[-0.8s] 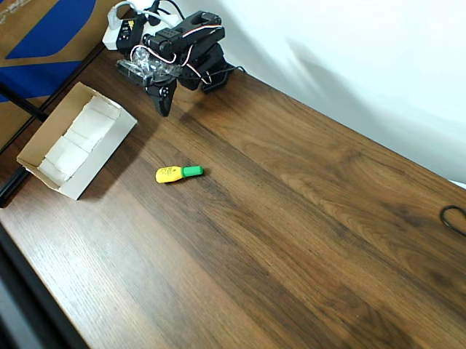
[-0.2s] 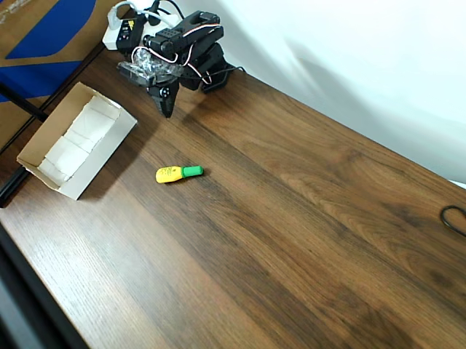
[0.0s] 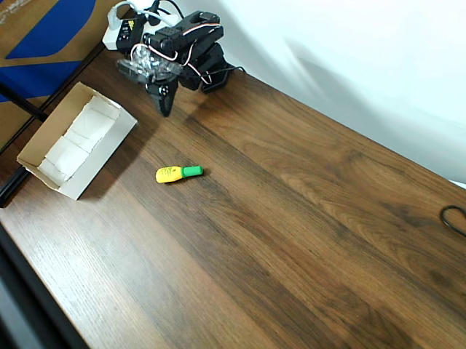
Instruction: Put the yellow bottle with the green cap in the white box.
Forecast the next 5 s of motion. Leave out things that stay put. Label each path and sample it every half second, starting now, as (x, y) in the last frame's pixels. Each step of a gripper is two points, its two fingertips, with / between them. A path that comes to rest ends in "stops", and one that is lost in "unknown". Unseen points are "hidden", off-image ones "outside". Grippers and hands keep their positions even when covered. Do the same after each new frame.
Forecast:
yellow bottle with green cap: (177, 174) (177, 174) (177, 174) (177, 174) (177, 174) (177, 174) (177, 174) (177, 174) (177, 174) (178, 172) (170, 161)
gripper: (145, 123)/(145, 123) (140, 117)/(140, 117) (144, 128)/(144, 128) (128, 134)/(128, 134) (120, 161)/(123, 162) (151, 193)/(164, 193) (161, 196)/(177, 195) (172, 195)/(192, 193) (180, 195)/(199, 192) (179, 192)/(197, 190) (175, 191)/(180, 190)

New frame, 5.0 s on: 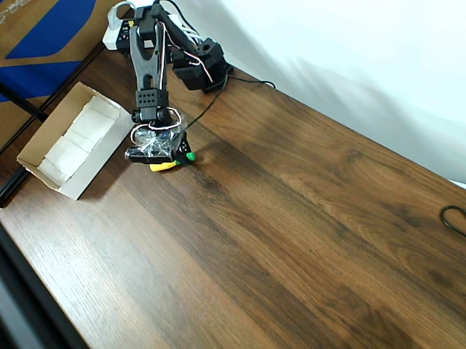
yellow bottle with green cap: (170, 161) (152, 152) (131, 134) (111, 112) (91, 93) (71, 99) (67, 127) (76, 138) (82, 142) stops
gripper: (175, 191)/(180, 190) (155, 183)/(160, 183) (116, 162)/(120, 164) (72, 124)/(74, 127) (50, 99)/(51, 103) (28, 109)/(28, 113) (28, 146)/(30, 150) (32, 152)/(33, 158) (43, 139)/(43, 140) (88, 120)/(88, 120) (119, 124)/(119, 124)

